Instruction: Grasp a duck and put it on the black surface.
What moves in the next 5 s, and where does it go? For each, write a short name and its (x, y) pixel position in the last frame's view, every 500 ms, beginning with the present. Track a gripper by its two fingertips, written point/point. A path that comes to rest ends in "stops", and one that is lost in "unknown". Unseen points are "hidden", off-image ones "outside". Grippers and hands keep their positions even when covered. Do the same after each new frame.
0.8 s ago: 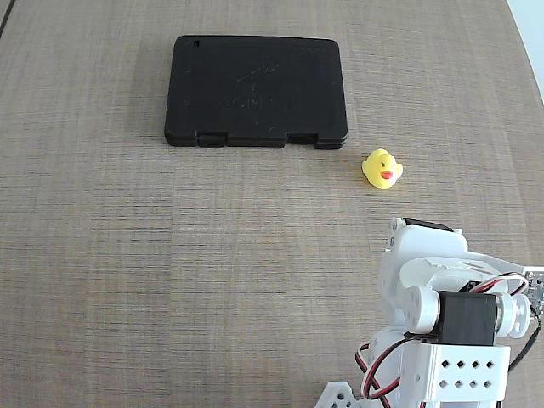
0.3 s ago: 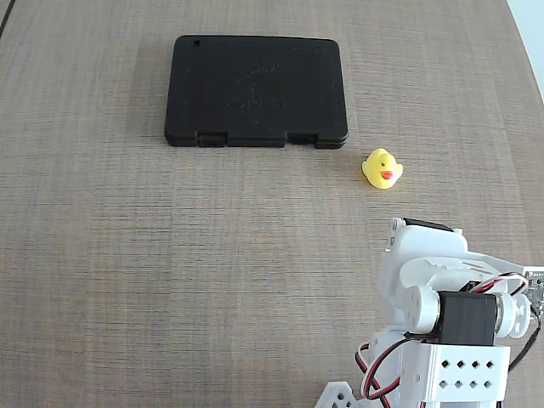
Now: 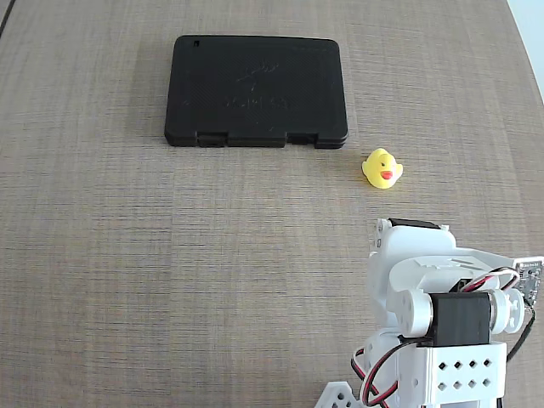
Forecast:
yellow rubber duck: (382, 168) (382, 168) (382, 168) hidden (382, 170) (382, 179) (382, 179) (363, 132) (268, 70) (245, 81) (249, 75)
gripper: (379, 251)/(379, 251) (381, 214)/(381, 213) (378, 188)/(384, 136) (363, 208)/(365, 168) (380, 199)/(385, 161) (380, 204)/(385, 169) (381, 198)/(383, 189) (373, 144)/(374, 135) (268, 87)/(266, 78) (253, 87)/(251, 79) (251, 87)/(247, 63)

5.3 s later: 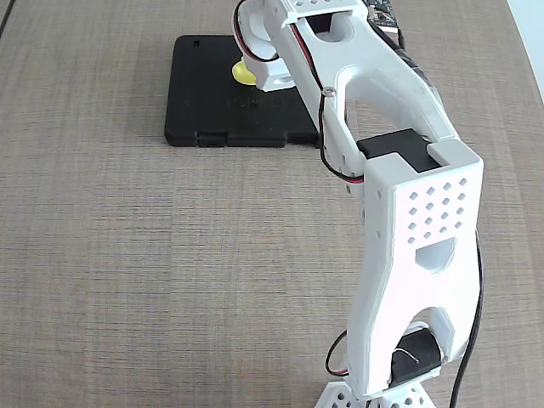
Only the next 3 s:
gripper: (270, 83)/(265, 45) (312, 68)/(311, 37) (396, 179)/(396, 178) (386, 230)/(386, 230) (382, 236)/(382, 236) (369, 236)/(369, 236) (369, 236)/(369, 236)

